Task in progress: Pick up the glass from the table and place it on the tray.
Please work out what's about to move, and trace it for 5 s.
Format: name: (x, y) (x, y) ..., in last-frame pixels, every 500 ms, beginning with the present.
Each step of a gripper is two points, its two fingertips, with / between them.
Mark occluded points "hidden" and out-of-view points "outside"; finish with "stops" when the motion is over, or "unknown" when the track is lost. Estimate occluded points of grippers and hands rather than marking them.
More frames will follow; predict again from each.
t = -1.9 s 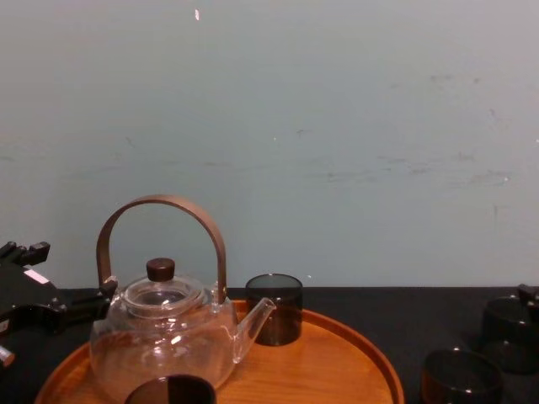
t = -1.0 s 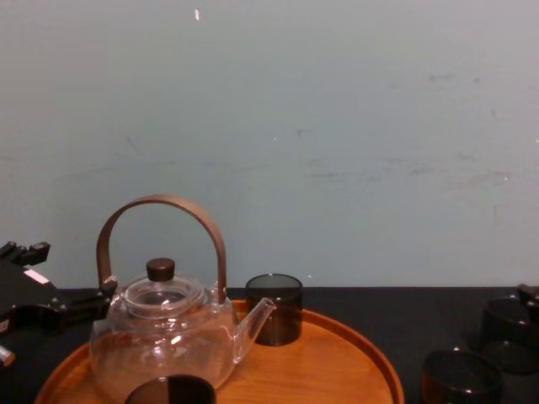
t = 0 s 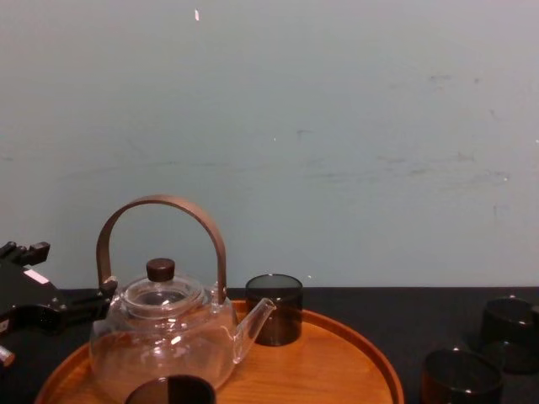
right gripper: (534, 316)/(537, 284) (513, 343)/(537, 307) (492, 371)/(535, 329) (471, 399)/(533, 352) (460, 401)/(521, 361) (450, 402)/(509, 369) (434, 402)/(490, 367) (425, 402)/(479, 366) (421, 401)/(472, 366) stops

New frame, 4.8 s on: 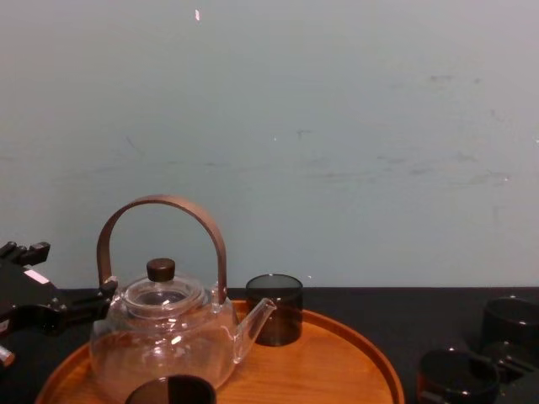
smoky glass cup: (457, 392) (457, 392) (457, 392) (457, 392) (457, 392) (457, 392) (453, 383) (427, 362) (375, 360) (323, 382) (306, 396)
right gripper: (422, 401)/(472, 367) (422, 401)/(472, 367) (422, 401)/(472, 367) (422, 401)/(472, 367) (422, 401)/(472, 367) (422, 401)/(472, 367) (419, 390)/(467, 356) (394, 365)/(442, 330) (340, 365)/(390, 325) (286, 391)/(339, 346) (270, 401)/(323, 361)

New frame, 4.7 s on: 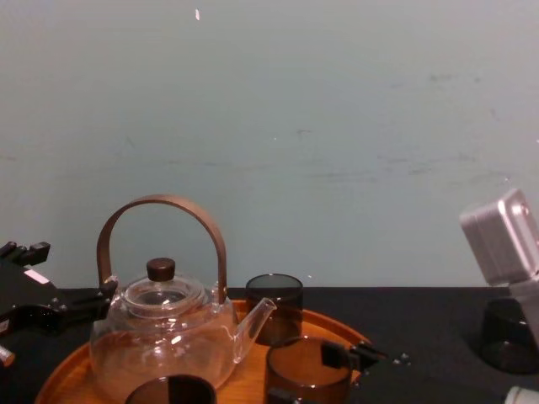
smoky glass cup: (308, 391) (305, 399) (302, 402) stops
right gripper: (271, 400)/(325, 353) (269, 402)/(321, 366) (263, 402)/(321, 373) (269, 402)/(334, 378) (327, 402)/(389, 386) (428, 402)/(484, 378) (467, 378)/(505, 353) (507, 352)/(526, 328) (521, 337)/(537, 314) (496, 338)/(537, 316) (489, 339)/(532, 317)

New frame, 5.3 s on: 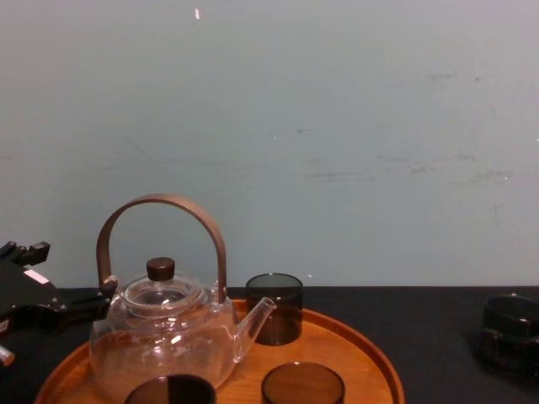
smoky glass cup: (515, 333) (517, 333) (517, 333) (517, 333) (517, 333) (517, 333) (517, 333) (517, 333) (517, 333) (516, 333) (504, 328)
right gripper: (485, 340)/(528, 318) (486, 340)/(525, 321) (486, 340)/(524, 322) (486, 340)/(524, 322) (486, 340)/(524, 322) (486, 340)/(524, 322) (486, 340)/(524, 322) (486, 340)/(524, 322) (486, 340)/(524, 322) (485, 340)/(523, 321) (473, 336)/(511, 317)

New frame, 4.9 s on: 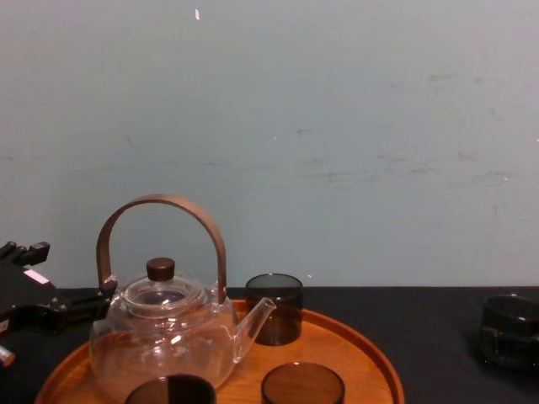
smoky glass cup: (514, 332) (464, 312) (408, 303) (365, 308) (348, 318) (345, 332) (343, 335) (344, 335) (344, 344) stops
right gripper: (483, 339)/(521, 321) (433, 322)/(471, 304) (376, 314)/(415, 295) (335, 322)/(373, 300) (320, 334)/(356, 309) (316, 346)/(354, 321) (313, 349)/(351, 324) (314, 349)/(352, 324) (317, 351)/(360, 320) (334, 354)/(377, 326) (372, 359)/(415, 334)

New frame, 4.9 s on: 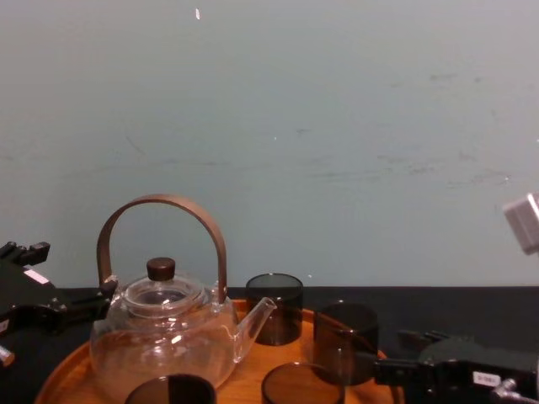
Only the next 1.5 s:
right gripper: (357, 364)/(401, 338) (430, 338)/(473, 319) (479, 315)/(514, 299) (509, 301)/(537, 287)

